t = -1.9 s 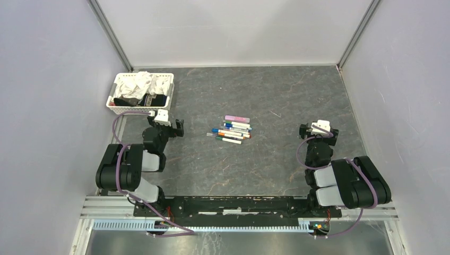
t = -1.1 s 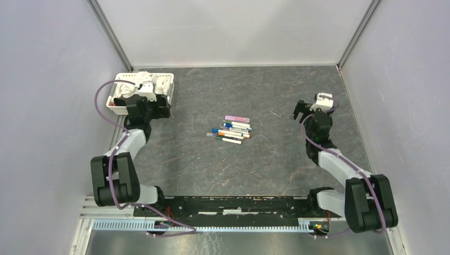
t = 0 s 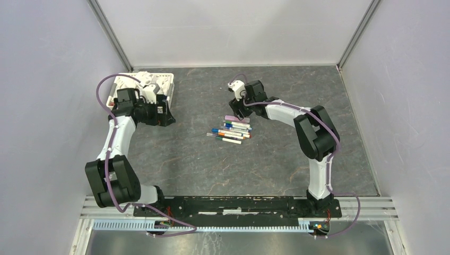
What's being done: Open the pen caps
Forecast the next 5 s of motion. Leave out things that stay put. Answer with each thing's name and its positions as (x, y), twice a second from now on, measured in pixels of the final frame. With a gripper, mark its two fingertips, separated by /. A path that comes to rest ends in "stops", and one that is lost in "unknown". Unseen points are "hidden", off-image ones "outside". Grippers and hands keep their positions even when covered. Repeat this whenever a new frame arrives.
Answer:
pink highlighter: (237, 119) (238, 117) (239, 115) (234, 114) (230, 113) (221, 121) (212, 138) (210, 142) (210, 143) (235, 143) (270, 132)
pink highlighter cap: (229, 118) (230, 115) (231, 112) (227, 111) (223, 110) (214, 119) (204, 137) (202, 141) (202, 141) (185, 133) (188, 142)
robot's left gripper: (159, 118)/(175, 120) (159, 117)/(175, 119) (161, 116)/(176, 118) (164, 115)/(178, 119) (173, 116)/(186, 123) (196, 123)/(201, 138) (202, 137)/(203, 147) (203, 142)/(203, 145) (203, 143)/(204, 146) (182, 130)/(183, 133) (192, 147)/(194, 150)
robot's right gripper: (235, 115)/(243, 107) (234, 118)/(238, 113) (232, 113)/(237, 109) (239, 118)/(242, 115) (240, 114)/(240, 114) (217, 131)/(217, 131) (209, 141)/(209, 141) (208, 145)/(207, 139) (210, 145)/(210, 144) (234, 147)/(234, 146) (272, 126)/(273, 126)

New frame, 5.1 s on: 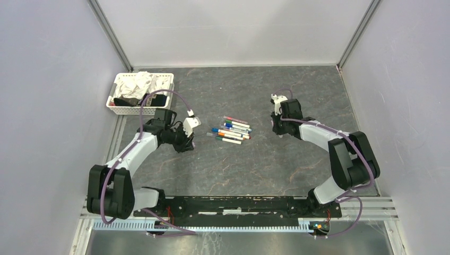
pink highlighter cap: (191, 144) (188, 149) (182, 161) stops
thin red pen: (236, 120) (236, 120) (236, 120) (236, 120) (236, 119) (237, 117) (235, 114) (221, 126) (213, 139) (213, 141) (212, 142)
translucent red pen cap: (227, 118) (227, 118) (227, 118) (227, 118) (228, 116) (229, 113) (227, 109) (213, 122) (205, 134) hidden hidden
robot's left gripper: (192, 145)/(193, 148) (190, 150)/(191, 152) (187, 150)/(192, 161) (188, 136)/(194, 151) (188, 131)/(194, 146) (186, 132)/(193, 147) (185, 133)/(191, 148) (190, 113)/(191, 133) (201, 125)/(195, 142) (203, 135)/(203, 137) (204, 136)/(204, 137)
robot's right gripper: (275, 129)/(276, 129) (279, 131)/(284, 130) (275, 126)/(285, 124) (238, 111)/(244, 106) (238, 121)/(242, 117) (237, 119)/(240, 116) (238, 117)/(238, 117) (222, 124)/(222, 124) (212, 141)/(212, 141) (210, 141)/(210, 141) (204, 144)/(204, 144)

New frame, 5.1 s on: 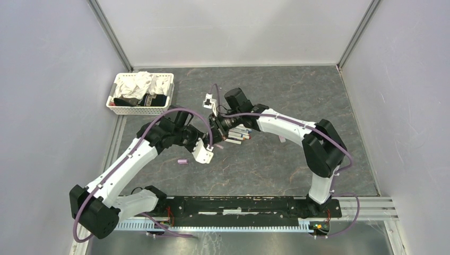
thin red pen: (212, 143) (247, 133) (280, 125) (288, 131) stops
robot's left gripper: (205, 136)/(204, 137) (193, 135)/(193, 136) (192, 146)/(192, 148) (193, 153)/(194, 156) (193, 145)/(197, 160) (194, 140)/(199, 156) (184, 129)/(192, 143) (187, 124)/(196, 139) stops
robot's right gripper: (206, 145)/(206, 145) (237, 159)/(237, 159) (280, 122)/(280, 122) (287, 130)/(289, 130) (283, 130)/(293, 129) (249, 119)/(258, 115) (240, 130)/(248, 123) (237, 124)/(240, 120) (237, 124)/(240, 121) (238, 126)/(242, 122) (241, 123)/(241, 123)

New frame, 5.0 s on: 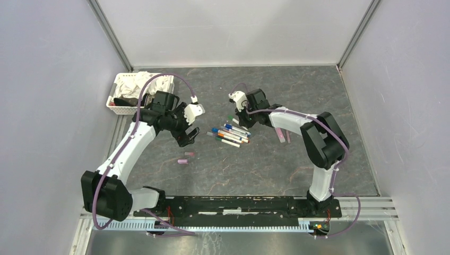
white marker with green ink: (238, 123) (220, 133) (216, 142) (215, 146) (214, 146) (227, 143) (249, 138) (267, 133) (269, 135) stops
green marker cap: (230, 118) (212, 130) (204, 139) hidden hidden hidden hidden hidden hidden (188, 151) (188, 151)
robot's left gripper: (185, 125)/(194, 141) (196, 126)/(199, 144) (204, 136)/(203, 148) (204, 146)/(204, 146) (205, 146)/(205, 147) (200, 141)/(200, 141) (186, 144)/(186, 144) (189, 150)/(189, 151) (189, 149)/(190, 157) (192, 132)/(195, 149) (189, 119)/(196, 135)
robot's right gripper: (240, 123)/(240, 123) (226, 134)/(226, 134) (218, 143)/(218, 143) (216, 143)/(216, 143) (209, 148)/(210, 145) (217, 146)/(217, 146) (246, 137)/(246, 137) (268, 132)/(268, 132) (268, 132)/(273, 131) (263, 133)/(268, 132) (235, 126)/(238, 123)

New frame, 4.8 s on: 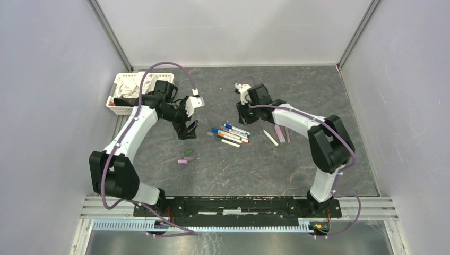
white marker with light blue end: (239, 130) (239, 128) (239, 126) (244, 122) (252, 115) (255, 113) (248, 115) (229, 122) (214, 136) (210, 147) (210, 147)
light blue marker cap: (229, 125) (231, 122) (232, 119) (232, 118) hidden (248, 107) hidden hidden (204, 131) (198, 143) hidden
robot's left gripper: (191, 120)/(196, 137) (186, 118)/(194, 134) (187, 119)/(195, 134) (188, 119)/(196, 134) (189, 119)/(196, 134) (189, 120)/(196, 135) (185, 114)/(194, 130) (183, 112)/(193, 128) (196, 132)/(198, 152) (198, 142)/(197, 153) (198, 148)/(198, 149)
robot's right gripper: (240, 121)/(244, 119) (237, 127)/(239, 126) (237, 124)/(239, 123) (241, 123)/(241, 123) (241, 119)/(245, 116) (250, 109)/(261, 104) (253, 114)/(254, 113) (240, 114)/(240, 114) (211, 139)/(211, 139) (205, 145)/(205, 145) (201, 148)/(201, 146)

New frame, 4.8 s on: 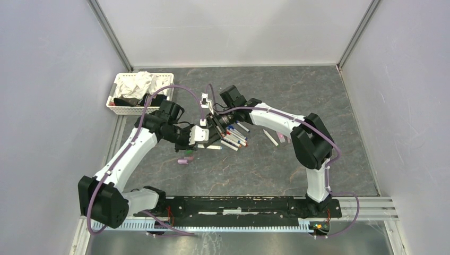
white marker with light blue end: (210, 147) (211, 150) (227, 152) hidden hidden hidden (295, 133) stops
white marker with dark blue cap: (240, 125) (240, 125) (240, 125) (240, 125) (240, 125) (240, 125) (240, 125) (240, 125) (240, 125) (229, 123) (214, 134)
robot's left gripper: (197, 148)/(197, 148) (197, 150)/(197, 151) (184, 145)/(184, 146) (188, 140)/(188, 141) (188, 141)/(190, 146) (188, 130)/(194, 144) (182, 97)/(192, 113) (179, 104)/(190, 119) (181, 111)/(192, 126) (189, 119)/(195, 136) (198, 127)/(198, 145)
robot's right gripper: (204, 146)/(204, 145) (200, 148)/(200, 148) (223, 154)/(223, 154) (261, 121)/(261, 121) (289, 123)/(289, 123) (295, 127)/(296, 127) (275, 119)/(286, 117) (237, 123)/(242, 119) (242, 128)/(243, 128) (237, 122)/(237, 122) (214, 141)/(214, 141)

